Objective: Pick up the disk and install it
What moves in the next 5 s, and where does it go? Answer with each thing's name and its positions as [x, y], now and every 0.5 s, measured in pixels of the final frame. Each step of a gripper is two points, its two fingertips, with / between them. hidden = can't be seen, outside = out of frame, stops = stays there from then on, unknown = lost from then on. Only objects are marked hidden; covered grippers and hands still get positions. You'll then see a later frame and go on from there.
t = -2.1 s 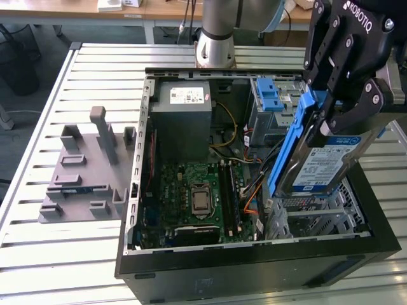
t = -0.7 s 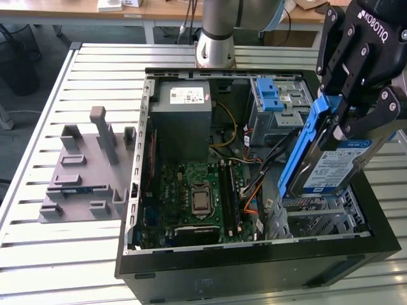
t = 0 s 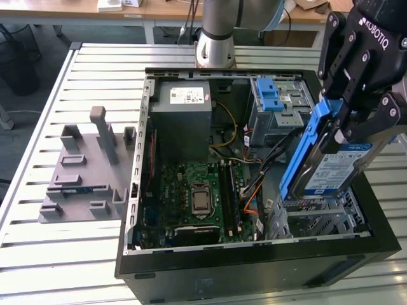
hard disk in blue caddy: [339, 156] [339, 157] [340, 157] [341, 160] [341, 163] [340, 166] [340, 168] [339, 169] [339, 171] [337, 172] [336, 174]
gripper: [314, 152]/[321, 170] [315, 152]/[322, 169] [316, 153]/[323, 170] [319, 155]/[325, 172] [319, 157]/[326, 174] [319, 159]/[326, 176] [318, 161]/[325, 178] [319, 162]/[325, 179] [318, 163]/[325, 181] [317, 165]/[324, 182] [316, 167]/[323, 184]

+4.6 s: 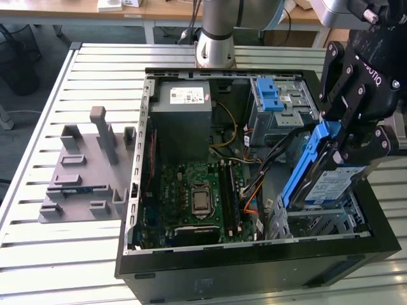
hard disk in blue caddy: [337, 172] [335, 174] [334, 176] [332, 178] [331, 179] [330, 181] [328, 182] [327, 183] [326, 185] [325, 186] [323, 188]
gripper: [317, 165]/[324, 182] [316, 167]/[323, 184] [315, 169]/[322, 186] [314, 171]/[320, 188] [313, 173]/[320, 189] [313, 174]/[319, 191] [312, 176]/[318, 192] [311, 177]/[317, 194] [310, 179]/[316, 195] [309, 180]/[315, 197] [308, 182]/[314, 199]

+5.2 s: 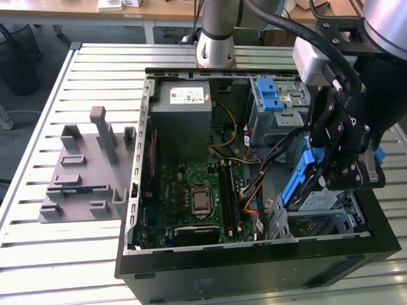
hard disk in blue caddy: [322, 188] [321, 190] [320, 191] [318, 192] [317, 193] [316, 195] [314, 196] [313, 197] [312, 198] stops
gripper: [308, 183]/[314, 199] [307, 184]/[313, 200] [306, 186]/[312, 202] [305, 187]/[311, 204] [304, 189]/[310, 205] [304, 190]/[309, 207] [303, 192]/[308, 208] [302, 194]/[307, 210] [301, 195]/[306, 211] stops

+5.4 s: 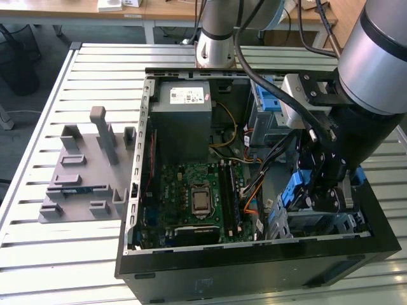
hard disk in blue caddy: [309, 201] [309, 201] [305, 206] [299, 214] stops
gripper: [299, 198]/[304, 214] [299, 198]/[304, 214] [299, 198]/[304, 215] [298, 196]/[304, 216] [299, 201]/[303, 213] [300, 206]/[301, 208] [301, 207]/[301, 207] [301, 207]/[301, 208] [301, 207]/[301, 208] [304, 207]/[304, 207] [310, 207]/[310, 207]

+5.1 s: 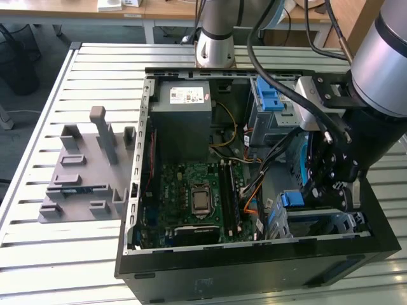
gripper: [311, 206]/[311, 207] [313, 205]/[313, 205] [316, 204]/[316, 204] [321, 203]/[322, 204] [323, 202]/[324, 202] [325, 199]/[325, 199] [327, 196]/[327, 197] [328, 194]/[328, 194] [329, 190]/[329, 190] [330, 188]/[330, 188] [330, 187]/[330, 187]

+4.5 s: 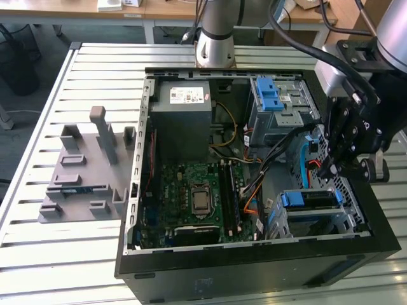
gripper: [330, 188]/[330, 188] [330, 187]/[330, 187] [330, 186]/[330, 187] [329, 185]/[330, 188] [328, 182]/[331, 190] stops

